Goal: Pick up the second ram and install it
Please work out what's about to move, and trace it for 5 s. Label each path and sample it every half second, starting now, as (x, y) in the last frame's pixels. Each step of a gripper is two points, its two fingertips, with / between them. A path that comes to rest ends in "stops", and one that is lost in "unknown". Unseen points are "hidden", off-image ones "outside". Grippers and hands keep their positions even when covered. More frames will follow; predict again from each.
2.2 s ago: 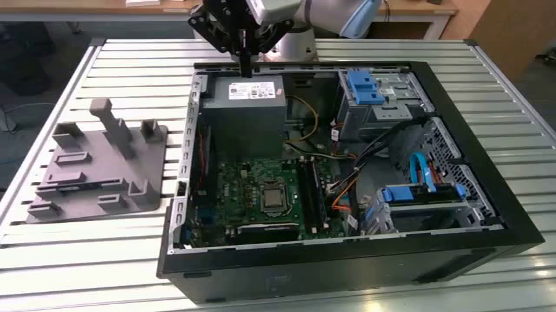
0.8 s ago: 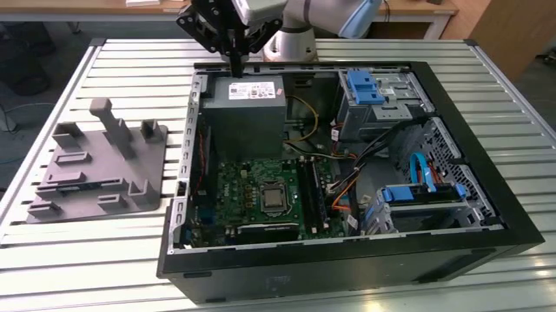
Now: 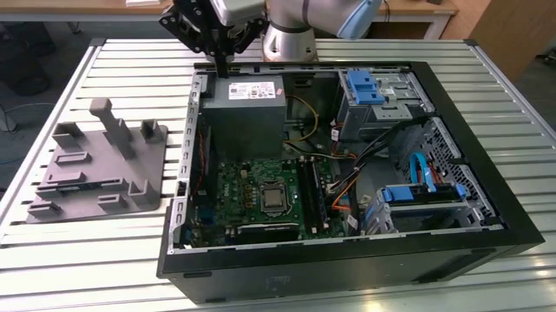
gripper: (226, 79)/(226, 79) (219, 80)/(219, 80) (210, 80)/(210, 80) (203, 80)/(203, 80) (199, 80)/(199, 80) (194, 81)/(193, 81) (190, 81)/(190, 81) (185, 81)/(185, 81) (180, 82)/(180, 82) (177, 82)/(177, 82) (170, 82)/(170, 82)

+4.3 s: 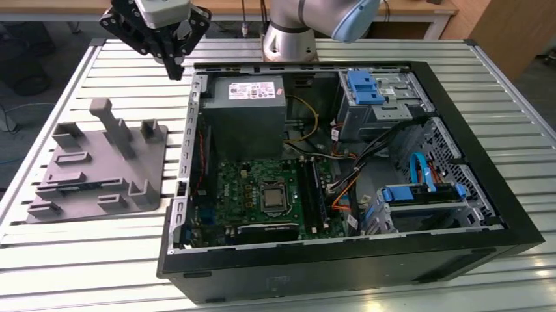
gripper: (178, 82)/(178, 82) (174, 82)/(174, 82) (165, 83)/(165, 83) (158, 83)/(158, 83) (153, 83)/(153, 83) (148, 84)/(148, 84) (143, 84)/(143, 84) (138, 84)/(138, 84) (131, 85)/(131, 85) (124, 85)/(124, 85) (117, 86)/(117, 86)

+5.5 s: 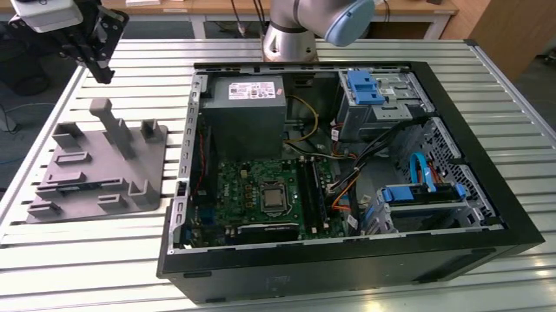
gripper: (109, 86)/(109, 86) (103, 86)/(103, 86) (95, 87)/(95, 87) (88, 88)/(88, 88) (84, 90)/(84, 89) (81, 92)/(81, 92) (77, 95)/(76, 95) (72, 98)/(72, 98) stops

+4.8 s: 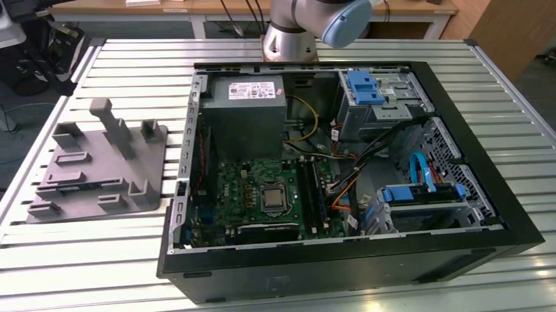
gripper: (72, 98)/(72, 98) (66, 99)/(66, 99) (65, 99)/(65, 99) (59, 103)/(59, 103) (51, 109)/(51, 109) (50, 115)/(50, 115) (52, 119)/(52, 119) (53, 122)/(53, 122) (55, 125)/(54, 125) (56, 128)/(55, 128) (57, 130)/(56, 130)

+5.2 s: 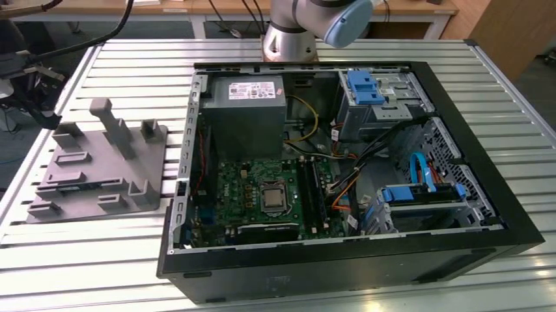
gripper: (57, 131)/(57, 131) (58, 133)/(58, 133) (60, 136)/(60, 136) (61, 138)/(61, 138) (62, 140)/(62, 140) (64, 143)/(64, 143) (66, 145)/(66, 145) (67, 147)/(67, 147) (69, 150)/(69, 150) (71, 152)/(71, 152) (73, 154)/(73, 154)

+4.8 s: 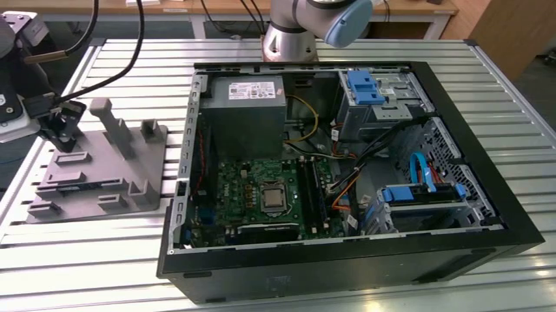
gripper: (72, 153)/(72, 153) (74, 155)/(74, 155) (75, 157)/(75, 157) (77, 159)/(77, 159) (80, 162)/(80, 162) (82, 165)/(82, 165) (83, 167)/(83, 167) (84, 169)/(84, 169) (85, 173)/(85, 173) (86, 177)/(86, 177) (86, 178)/(86, 178)

